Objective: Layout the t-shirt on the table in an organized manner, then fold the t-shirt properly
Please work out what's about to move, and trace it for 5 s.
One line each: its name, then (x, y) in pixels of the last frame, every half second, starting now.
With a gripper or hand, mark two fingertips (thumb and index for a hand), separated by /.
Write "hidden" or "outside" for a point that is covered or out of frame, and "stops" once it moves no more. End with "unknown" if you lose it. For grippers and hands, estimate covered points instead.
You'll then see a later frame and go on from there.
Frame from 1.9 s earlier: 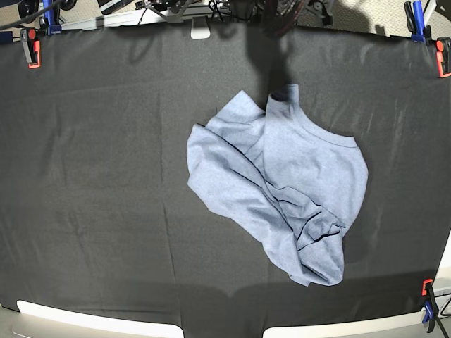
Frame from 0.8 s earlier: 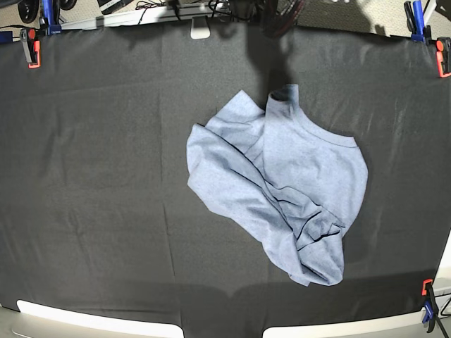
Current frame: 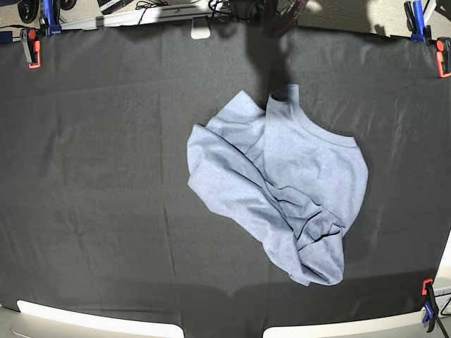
light blue t-shirt: (283, 180) (283, 180) (283, 180) (283, 180) (285, 179) (292, 175) (306, 153) (288, 143) (265, 136) (251, 132) (254, 133)
robot's left gripper: outside (386, 38)/(380, 36) (393, 115)/(387, 113) (383, 183)/(377, 183) (362, 177)/(355, 177) (381, 163)/(380, 163) (387, 103)/(386, 103) (272, 70)/(271, 69) (201, 109)/(195, 104) (224, 194)/(208, 183) (235, 203)/(227, 197)
robot's right gripper: outside (163, 9)/(148, 15) (152, 87)/(136, 92) (146, 107)/(130, 111) (145, 106)/(129, 110) (157, 109)/(141, 114) (178, 125)/(162, 129) (178, 126)/(162, 130) (120, 132)/(104, 135) (102, 132)/(87, 133) (103, 131)/(88, 132)

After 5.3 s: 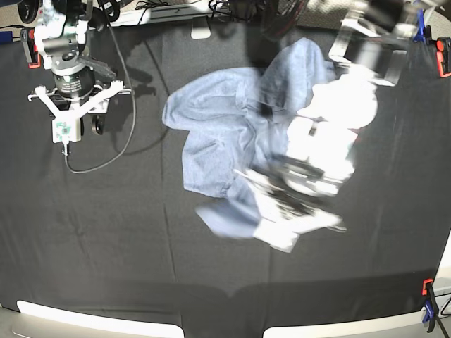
light blue t-shirt: (256, 134) (285, 145) (292, 145) (293, 145) (281, 146) (239, 148) (220, 144) stops
robot's left gripper: (280, 231)/(279, 230) (408, 215)/(408, 215) (398, 195)/(387, 193) (398, 195)/(388, 193) (398, 195)/(388, 193) (383, 189)/(373, 188) (339, 202)/(327, 198) (348, 207)/(335, 206) (338, 206)/(326, 205) (338, 205)/(326, 204) (333, 202)/(331, 202)
robot's right gripper: (103, 131)/(88, 132) (117, 130)/(102, 131) (177, 128)/(156, 133) (197, 130)/(177, 134) (192, 134)/(191, 134) (93, 138)/(92, 138) (86, 134)/(78, 135) (105, 137)/(87, 140) (125, 202)/(105, 205) (140, 208)/(123, 212) (148, 194)/(143, 195)

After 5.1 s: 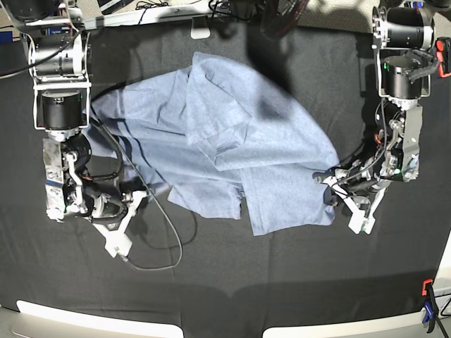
light blue t-shirt: (219, 144) (209, 194) (206, 205) (205, 214) (213, 208) (213, 208) (213, 208) (213, 208) (213, 208) (213, 208) (219, 204)
robot's left gripper: (332, 202)/(331, 202) (349, 255)/(348, 255) (352, 293)/(352, 293) (336, 308)/(336, 309) (353, 313)/(339, 315) (333, 257)/(320, 255) (312, 202)/(298, 197) (287, 192)/(272, 190) (257, 194)/(241, 189) (253, 178)/(238, 174) (252, 204)/(251, 204)
robot's right gripper: (144, 197)/(143, 197) (115, 282)/(114, 282) (102, 285)/(101, 285) (80, 283)/(79, 283) (83, 280)/(63, 281) (90, 257)/(71, 259) (77, 212)/(58, 212) (67, 175)/(49, 174) stops

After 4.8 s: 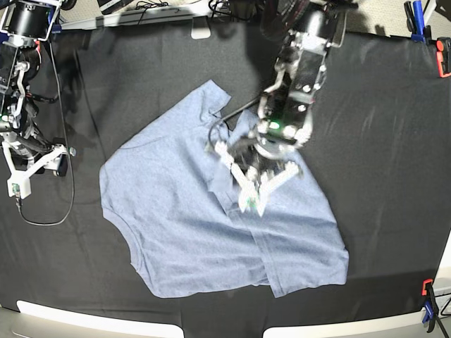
light blue t-shirt: (213, 208) (229, 197) (246, 187) (255, 181) (259, 175) stops
robot's left gripper: (245, 186)/(244, 186) (329, 169)/(328, 169) (406, 114)/(405, 114) (437, 99)/(436, 99) (433, 83)/(433, 83) (434, 152)/(414, 155) (354, 245)/(334, 241) (325, 268)/(306, 263) (322, 253)/(310, 250) (329, 268)/(329, 268) (338, 240)/(327, 238)
robot's right gripper: (68, 173)/(50, 172) (69, 172)/(51, 172) (69, 170)/(52, 169) (78, 167)/(61, 167) (82, 160)/(64, 160) (84, 160)/(67, 160) (106, 150)/(89, 149) (106, 145)/(89, 145) (107, 143)/(90, 143) stops

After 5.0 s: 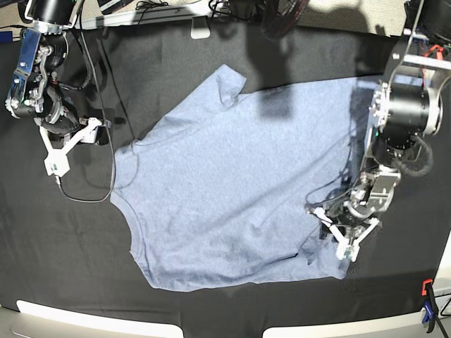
light blue t-shirt: (260, 174) (267, 176) (275, 178) (276, 179) (276, 179) (276, 179) (276, 179) (276, 179) (281, 187) (290, 204) (290, 204)
human hand: outside outside (15, 265)/(7, 227) (27, 276)/(6, 227) outside outside outside outside outside outside outside
robot's left gripper: (338, 240)/(327, 238) (331, 245)/(330, 245) (423, 262)/(423, 262) (441, 262)/(430, 263) (415, 237)/(403, 238) (438, 190)/(426, 192) (427, 176)/(415, 177) stops
robot's right gripper: (107, 141)/(90, 141) (107, 142)/(90, 142) (107, 141)/(90, 141) (107, 140)/(90, 140) (110, 137)/(92, 140) (142, 113)/(123, 119) (193, 76)/(178, 94) (204, 91)/(195, 107) (189, 143)/(188, 143) (220, 214)/(215, 218) (234, 207)/(219, 219)

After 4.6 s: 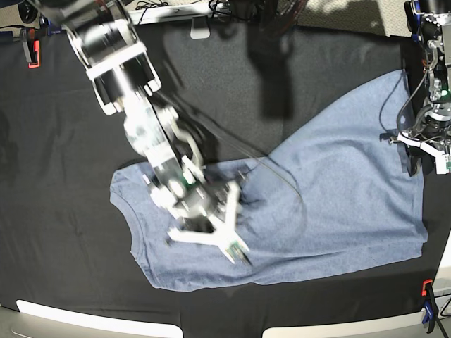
light blue t-shirt: (290, 204) (290, 204) (290, 204) (290, 204) (290, 204) (288, 202) (269, 181) (259, 170) (254, 164) stops
robot's left gripper: (428, 175)/(416, 177) (427, 175)/(416, 177) (427, 175)/(416, 176) (427, 175)/(416, 177) (428, 176)/(416, 177) (428, 176)/(416, 177) (428, 176)/(416, 177) (427, 170)/(415, 171) (438, 105)/(424, 105) (411, 83)/(399, 83) (404, 81)/(403, 81)
robot's right gripper: (228, 219)/(217, 229) (231, 197)/(217, 208) (232, 189)/(217, 200) (234, 187)/(221, 198) (237, 189)/(233, 193) (212, 165)/(211, 166) (152, 57)/(152, 58) (140, 14)/(140, 14) (148, 19)/(135, 32) (146, 27)/(132, 39) (128, 44)/(106, 52)

